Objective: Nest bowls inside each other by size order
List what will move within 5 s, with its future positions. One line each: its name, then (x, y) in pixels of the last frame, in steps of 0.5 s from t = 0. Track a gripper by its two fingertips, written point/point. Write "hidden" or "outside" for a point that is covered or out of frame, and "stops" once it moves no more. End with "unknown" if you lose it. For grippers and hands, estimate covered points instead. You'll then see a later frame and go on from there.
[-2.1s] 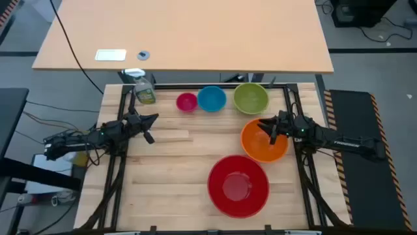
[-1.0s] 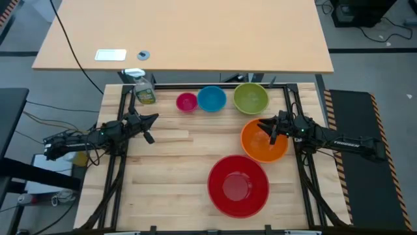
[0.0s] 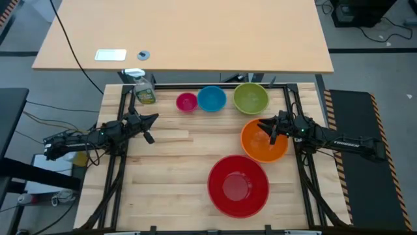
robot's left gripper: (159, 115)/(159, 115) (155, 110)/(155, 110) (142, 102)/(142, 102) (140, 100)/(140, 100) (152, 96)/(152, 96) (163, 103)/(165, 103) (170, 107)/(173, 108) (172, 107)/(174, 110) (172, 107)/(174, 110) (172, 105)/(174, 108) (172, 104)/(174, 107)
robot's right gripper: (257, 124)/(259, 120) (257, 124)/(259, 120) (260, 115)/(261, 112) (273, 104)/(271, 103) (260, 103)/(261, 102) (262, 108)/(265, 106) (273, 123)/(277, 119) (272, 125)/(278, 119) (273, 127)/(276, 124) (275, 126)/(275, 126) (282, 124)/(282, 123)

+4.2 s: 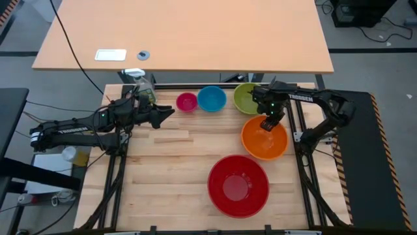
orange bowl: (265, 137) (264, 135) (263, 133) (260, 131) (247, 143) (239, 165) (237, 178) (237, 181) (238, 184) stops
robot's left gripper: (172, 107)/(174, 110) (172, 105)/(174, 108) (173, 103)/(175, 107) (177, 103)/(180, 106) (177, 101)/(180, 105) (177, 101)/(180, 105) (178, 102)/(180, 106) (179, 106)/(181, 110) stops
robot's right gripper: (274, 126)/(276, 125) (277, 124)/(278, 124) (281, 124)/(281, 124) (274, 123)/(274, 123) (256, 131)/(256, 131) (245, 147)/(246, 147) (246, 161)/(247, 161) (246, 162)/(248, 158) (251, 159)/(254, 152) (254, 149)/(258, 141) (249, 136)/(253, 127)

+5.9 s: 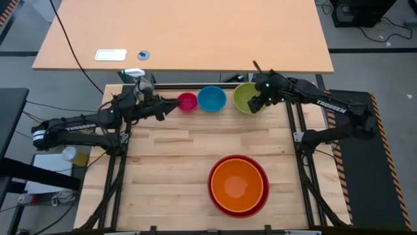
green bowl: (251, 99) (251, 99) (251, 99) (251, 99) (251, 99) (252, 103) (254, 109) (251, 121) (244, 139) (240, 161) (241, 170)
robot's left gripper: (180, 100)/(181, 102) (175, 100)/(178, 102) (180, 89)/(184, 90) (187, 94)/(190, 94) (187, 95)/(191, 95) (188, 97)/(192, 98) (187, 101)/(190, 103) (187, 104)/(190, 106) (183, 100)/(186, 103) (182, 103)/(185, 107) (183, 105)/(185, 109)
robot's right gripper: (250, 103)/(256, 99) (254, 98)/(261, 96) (255, 96)/(261, 94) (261, 94)/(267, 91) (262, 98)/(268, 96) (263, 101)/(265, 100) (268, 102)/(268, 102) (256, 113)/(256, 113) (247, 129)/(247, 129) (242, 148)/(242, 147) (245, 166)/(245, 166)

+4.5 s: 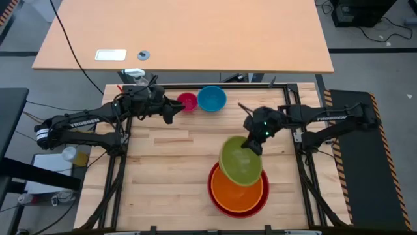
green bowl: (240, 161) (241, 170) (242, 180) stops
robot's right gripper: (242, 148)/(242, 147) (245, 166)/(245, 166) (248, 164)/(249, 164) (249, 166)/(252, 163) (251, 164)/(256, 160) (253, 166)/(260, 160) (253, 162)/(259, 156) (258, 149)/(262, 142) (253, 157)/(256, 148) (252, 155)/(255, 147) (253, 160)/(255, 151)

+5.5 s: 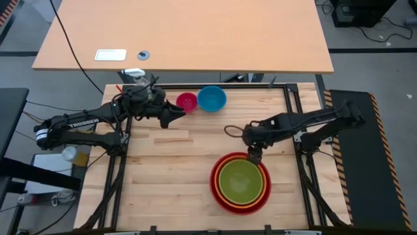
blue bowl: (212, 99) (212, 99) (212, 99) (212, 99) (211, 99) (211, 99) (212, 108) (216, 115) (227, 126) (237, 152) (246, 178)
robot's left gripper: (184, 109)/(185, 113) (185, 107)/(186, 110) (183, 101)/(186, 105) (182, 112)/(185, 116) (183, 112)/(186, 114) (183, 112)/(186, 114) (183, 110)/(186, 112) (184, 110)/(187, 112) (183, 102)/(186, 105) stops
robot's right gripper: (249, 151)/(253, 143) (228, 131)/(232, 124) (219, 118)/(225, 113) (221, 100)/(228, 98) (220, 101)/(229, 101) (219, 103)/(224, 103) (222, 108)/(223, 108) (225, 111)/(226, 111) (232, 117)/(232, 117) (247, 146)/(247, 146) (247, 163)/(247, 163)

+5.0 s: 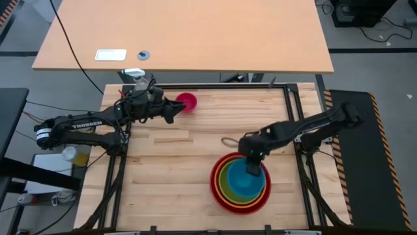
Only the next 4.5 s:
robot's right gripper: (247, 163)/(247, 163) (248, 164)/(248, 163) (243, 167)/(246, 161) (244, 159)/(249, 149) (246, 156)/(251, 146) (251, 160)/(255, 150) (253, 157)/(257, 148) (248, 153)/(252, 143) (248, 156)/(252, 147) (247, 156)/(250, 148)

